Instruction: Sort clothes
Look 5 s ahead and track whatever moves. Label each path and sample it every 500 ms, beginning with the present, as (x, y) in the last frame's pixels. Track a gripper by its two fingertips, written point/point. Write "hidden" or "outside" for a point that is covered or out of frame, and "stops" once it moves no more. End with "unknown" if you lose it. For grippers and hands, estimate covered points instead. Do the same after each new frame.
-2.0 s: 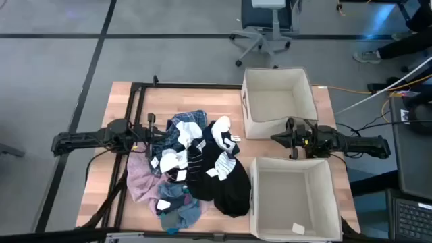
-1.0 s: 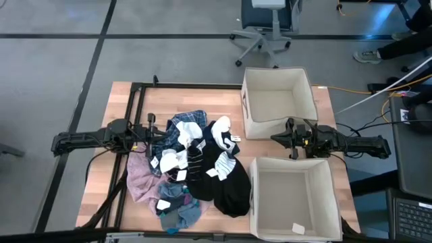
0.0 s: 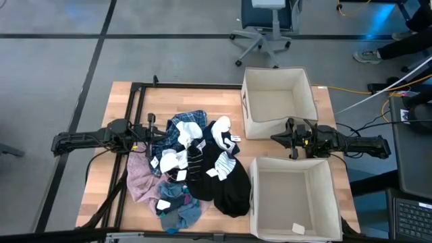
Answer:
white sock: (188, 133) (188, 133) (188, 133) (188, 133) (188, 133) (188, 133) (188, 133) (188, 133) (189, 133) (190, 133) (200, 129)
robot's left gripper: (172, 136)/(172, 136) (172, 136)/(172, 136) (169, 132)/(169, 132) (158, 120)/(158, 120) (179, 111)/(179, 111) (195, 102)/(195, 103) (204, 105)/(205, 111) (193, 124)/(194, 134) (188, 130)/(189, 139) (188, 133)/(189, 136) (199, 127)/(199, 127)

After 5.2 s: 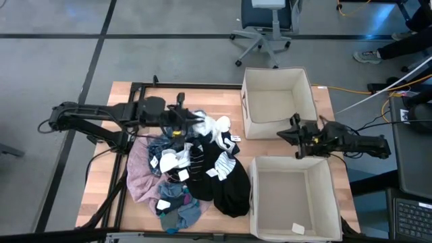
white sock: (206, 127) (226, 117) (228, 119) (227, 119) (226, 119) (250, 101) (275, 89) (275, 100) (269, 111) stops
robot's left gripper: (206, 118)/(206, 118) (226, 110)/(226, 110) (231, 111)/(231, 111) (231, 111)/(231, 112) (230, 111)/(231, 112) (216, 105)/(218, 114) (204, 117)/(205, 123) (201, 118)/(203, 125) (202, 128)/(202, 135) (186, 149)/(187, 156) (184, 159)/(186, 165)
robot's right gripper: (278, 133)/(278, 133) (283, 118)/(283, 116) (254, 119)/(258, 107) (230, 126)/(232, 114) (230, 119)/(230, 118) (255, 102)/(255, 101) (281, 94)/(282, 93) (279, 99)/(284, 93) (270, 113)/(274, 102) (266, 119)/(269, 108) (265, 118)/(268, 106)

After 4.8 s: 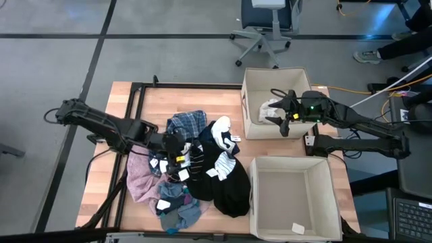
white striped sock: (183, 159) (183, 158) (192, 145) (208, 125) (218, 119) (223, 115) (227, 112) (255, 95) (276, 90) (274, 105) (271, 112)
robot's left gripper: (183, 156)/(184, 162) (184, 160)/(185, 163) (188, 145)/(188, 145) (206, 119)/(206, 119) (215, 116)/(215, 116) (216, 113)/(216, 113) (216, 111)/(217, 113) (209, 114)/(211, 121) (209, 116)/(210, 123) (209, 117)/(211, 124) (218, 150)/(217, 158)
robot's right gripper: (265, 118)/(268, 106) (265, 117)/(268, 106) (264, 114)/(267, 102) (245, 118)/(246, 105) (232, 129)/(229, 116) (225, 124)/(225, 114) (228, 117)/(228, 117) (264, 91)/(264, 90) (283, 91)/(284, 89) (277, 97)/(286, 89) (272, 103)/(281, 92)

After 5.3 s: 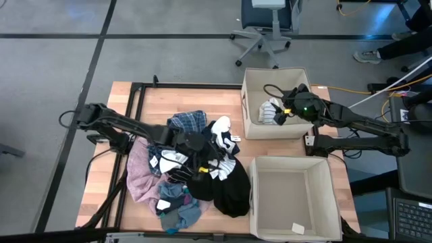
white striped sock: (225, 165) (225, 165) (223, 167) (226, 151) (229, 135) (230, 127) (230, 126) (240, 119) (260, 105) (269, 99) (268, 105)
robot's left gripper: (224, 163)/(222, 170) (223, 167)/(220, 174) (216, 169)/(215, 173) (224, 163)/(224, 163) (232, 128)/(232, 128) (234, 119)/(234, 120) (233, 120)/(234, 121) (231, 117)/(232, 126) (215, 120)/(216, 130) (206, 124)/(208, 133) (197, 127)/(199, 136)
robot's right gripper: (271, 103)/(280, 92) (270, 106)/(278, 94) (270, 106)/(278, 94) (264, 109)/(270, 96) (254, 125)/(254, 110) (239, 134)/(237, 119) (233, 123)/(233, 121) (237, 116)/(238, 116) (267, 93)/(268, 92) (278, 90)/(281, 87) (274, 100)/(283, 91)

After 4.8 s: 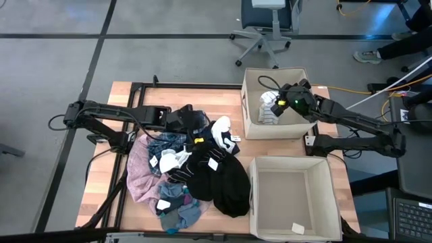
white striped sock: (269, 101) (266, 111) stops
white sock with tag: (173, 159) (173, 159) (173, 159) (173, 159) (175, 159) (177, 159) (181, 158) (195, 145) (212, 131) (222, 122) (224, 122)
robot's left gripper: (203, 125)/(205, 134) (192, 132)/(194, 140) (180, 141)/(183, 149) (177, 146)/(181, 154) (171, 150)/(174, 157) (176, 158)/(177, 162) (182, 156)/(182, 156) (196, 143)/(196, 143) (215, 124)/(215, 124) (224, 117)/(224, 117) (227, 115)/(227, 115)
robot's right gripper: (275, 94)/(284, 86) (273, 104)/(282, 95) (271, 103)/(279, 94) (271, 103)/(279, 94) (270, 102)/(278, 93) (270, 102)/(278, 92) (270, 102)/(278, 92) (268, 104)/(276, 94) (260, 108)/(265, 97) (253, 117)/(254, 104) (242, 124)/(241, 111)

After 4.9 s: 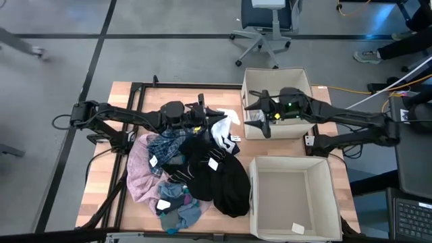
white sock with tag: (224, 122) (223, 123) (223, 124) (237, 116) (267, 102) (281, 97) (271, 106) (267, 109) stops
robot's left gripper: (227, 116)/(227, 116) (228, 117)/(228, 117) (227, 116)/(228, 117) (214, 115)/(215, 122) (196, 115)/(197, 121) (199, 117)/(200, 124) (205, 119)/(207, 125) (217, 117)/(219, 123) (226, 120)/(228, 125) (220, 124)/(222, 128) (222, 129)/(222, 130)
robot's right gripper: (244, 123)/(244, 110) (230, 129)/(229, 115) (226, 121)/(226, 120) (238, 114)/(238, 113) (273, 97)/(273, 96) (285, 94)/(286, 93) (279, 98)/(287, 90) (281, 97)/(292, 87) (279, 100)/(289, 90) stops

